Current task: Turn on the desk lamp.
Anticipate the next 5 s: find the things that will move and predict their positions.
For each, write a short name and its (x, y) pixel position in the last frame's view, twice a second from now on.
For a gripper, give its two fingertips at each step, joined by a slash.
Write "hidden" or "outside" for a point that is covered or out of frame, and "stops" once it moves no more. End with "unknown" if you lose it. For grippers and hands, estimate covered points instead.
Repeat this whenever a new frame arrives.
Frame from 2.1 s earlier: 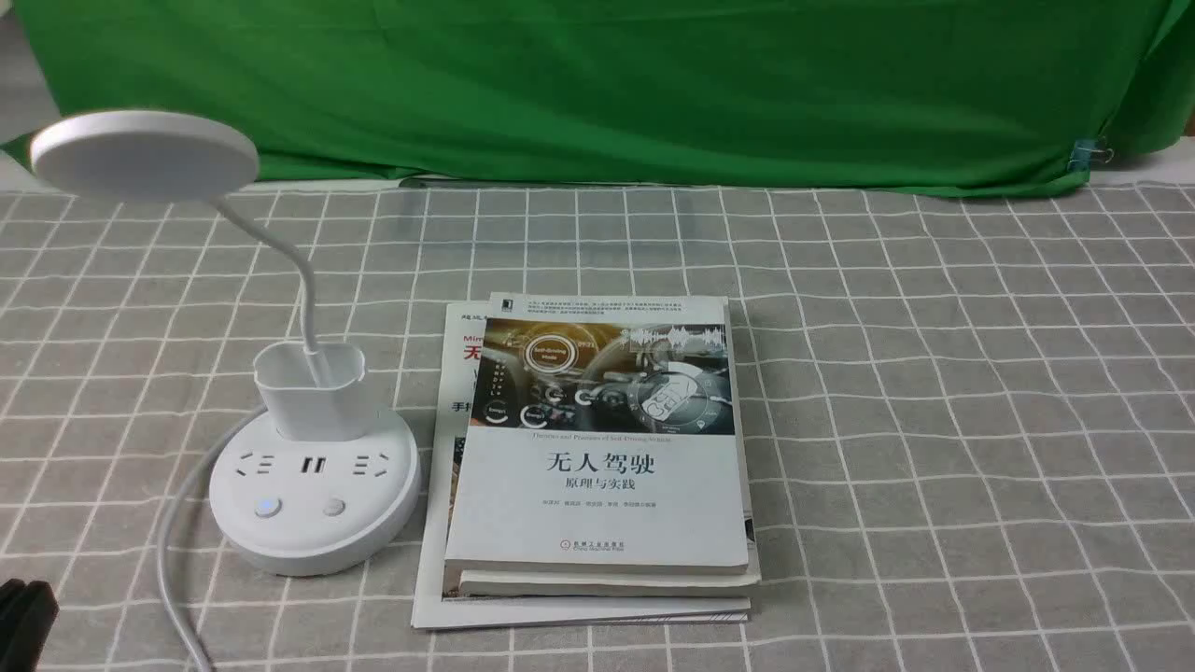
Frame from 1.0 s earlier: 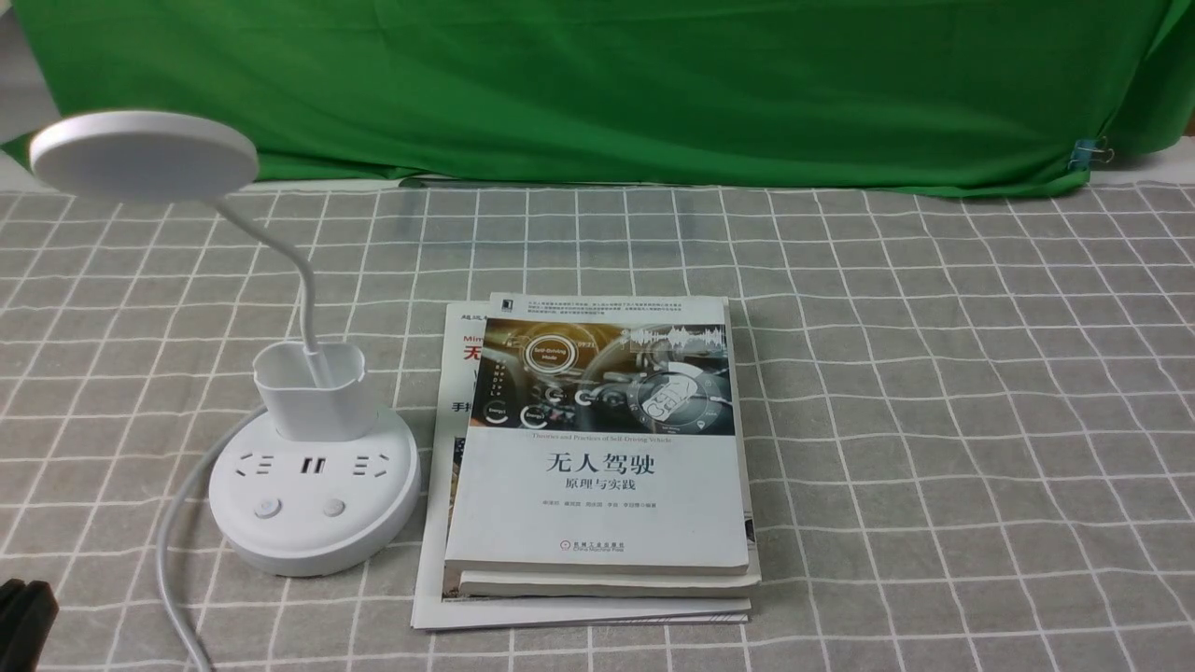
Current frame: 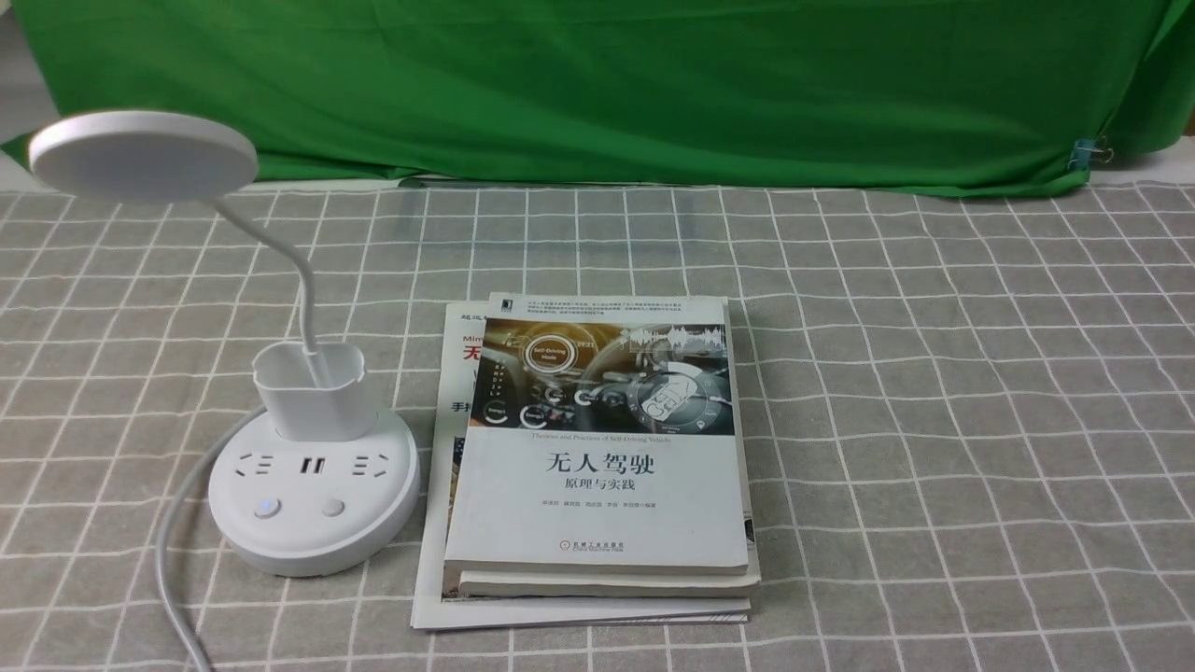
robot's left gripper: outside (50, 415)/(54, 415) (216, 509)/(219, 509) (313, 507)/(316, 508) (333, 495)/(335, 496) (315, 489)/(318, 490) (315, 486)/(318, 487) (322, 490)/(325, 491) (323, 489)/(326, 489) (321, 481)/(324, 482) (336, 486)/(339, 487)

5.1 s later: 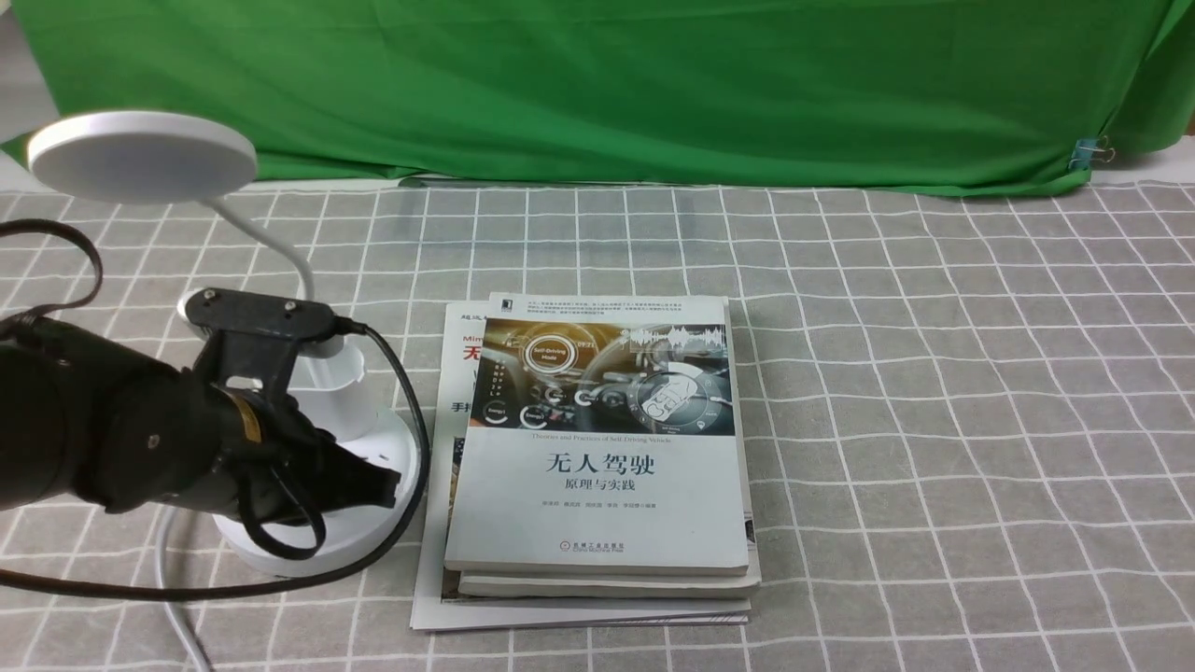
robot's left gripper: (329, 484)/(332, 485) (324, 483)/(327, 483) (331, 482)/(334, 483) (310, 490)/(312, 491) (216, 559)/(220, 560) outside outside (28, 538)/(33, 539) (48, 620)/(52, 621) (16, 579)/(21, 580) (16, 579)/(20, 580)

